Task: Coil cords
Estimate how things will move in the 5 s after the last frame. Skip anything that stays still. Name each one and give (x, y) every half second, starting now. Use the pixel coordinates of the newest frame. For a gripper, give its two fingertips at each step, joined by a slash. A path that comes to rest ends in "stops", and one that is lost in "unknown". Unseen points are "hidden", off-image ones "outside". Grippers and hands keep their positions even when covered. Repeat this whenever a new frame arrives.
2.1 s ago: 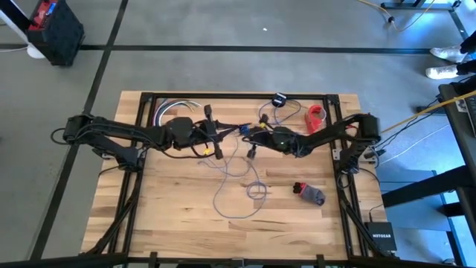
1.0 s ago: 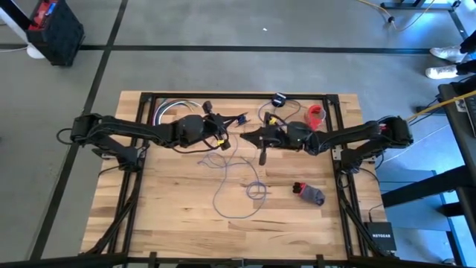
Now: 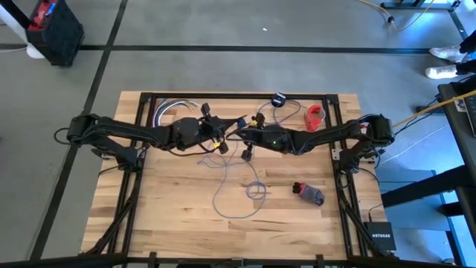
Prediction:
robot's right gripper: (234, 133)/(235, 132) (251, 135)/(254, 126) (245, 141)/(248, 133) (237, 138)/(239, 134) (242, 130)/(242, 130) (260, 115)/(260, 115) (248, 127)/(248, 127) (233, 138)/(233, 138) (239, 133)/(239, 133) (253, 130)/(256, 124) (250, 146)/(253, 139)

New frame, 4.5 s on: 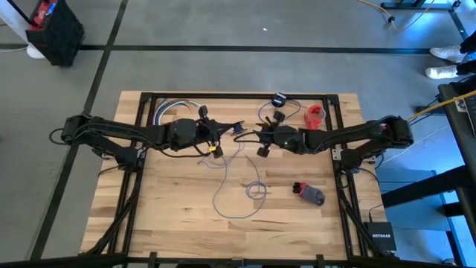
robot's left gripper: (232, 126)/(232, 126) (232, 126)/(232, 126) (232, 126)/(232, 126) (230, 128)/(230, 128) (227, 131)/(227, 131) (226, 127)/(226, 127) (231, 118)/(231, 118) (239, 120)/(239, 120) (244, 123)/(244, 123) (241, 128)/(241, 128) (240, 128)/(240, 128)
robot's right gripper: (253, 130)/(256, 124) (250, 146)/(253, 139) (239, 149)/(241, 143) (245, 139)/(245, 138) (261, 120)/(261, 119) (261, 118)/(261, 118) (250, 131)/(250, 130) (238, 136)/(238, 136) (240, 141)/(240, 141) (248, 135)/(248, 134) (257, 142)/(259, 133)

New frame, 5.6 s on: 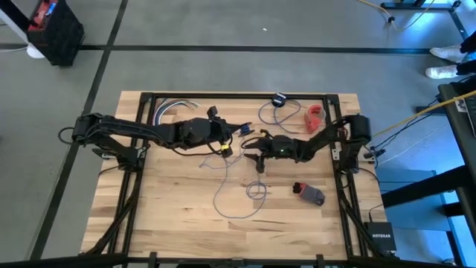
robot's right gripper: (243, 155)/(245, 147) (237, 154)/(238, 148) (247, 141)/(247, 141) (258, 129)/(258, 129) (255, 131)/(255, 131) (251, 132)/(251, 132) (244, 137)/(244, 137) (247, 137)/(247, 137) (249, 140)/(251, 136) (251, 149)/(253, 141) (229, 146)/(232, 137)

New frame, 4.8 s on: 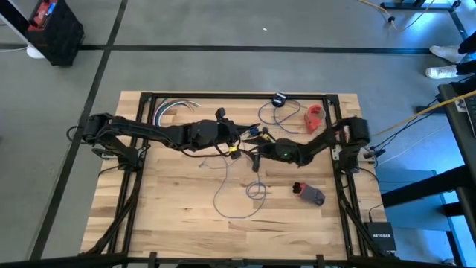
robot's left gripper: (248, 128)/(248, 128) (249, 125)/(249, 125) (249, 126)/(249, 126) (248, 127)/(248, 127) (237, 125)/(237, 125) (248, 125)/(248, 125) (238, 125)/(238, 125) (240, 115)/(240, 115) stops
robot's right gripper: (239, 149)/(241, 141) (225, 137)/(228, 129) (225, 133)/(225, 132) (257, 125)/(257, 124) (269, 122)/(269, 122) (265, 127)/(265, 127) (266, 122)/(266, 122) (259, 131)/(259, 130) (257, 129)/(258, 129) (263, 134)/(263, 133) (263, 133)/(263, 133)

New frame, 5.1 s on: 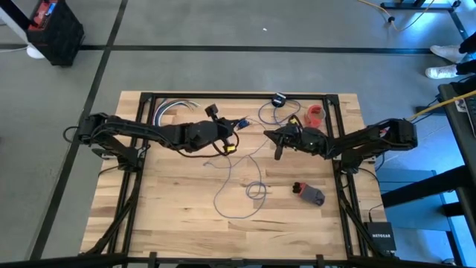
robot's right gripper: (264, 132)/(264, 132) (265, 129)/(265, 129) (266, 128)/(266, 127) (265, 127)/(265, 126) (257, 131)/(257, 130) (241, 139)/(241, 139) (246, 134)/(247, 134) (247, 136)/(247, 135) (247, 139)/(249, 133) (260, 144)/(262, 137) (247, 141)/(250, 134)

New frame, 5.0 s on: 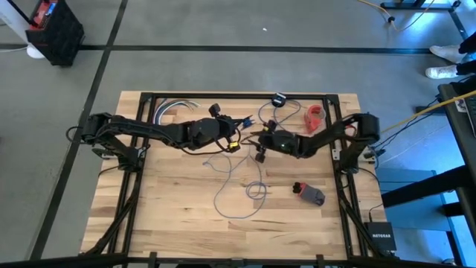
robot's right gripper: (247, 141)/(250, 134) (250, 137)/(250, 136) (263, 127)/(264, 127) (263, 126)/(263, 126) (255, 134)/(255, 134) (241, 136)/(241, 136) (243, 139)/(243, 139) (249, 136)/(250, 135) (262, 144)/(264, 137) (251, 146)/(253, 139) (249, 141)/(249, 140)

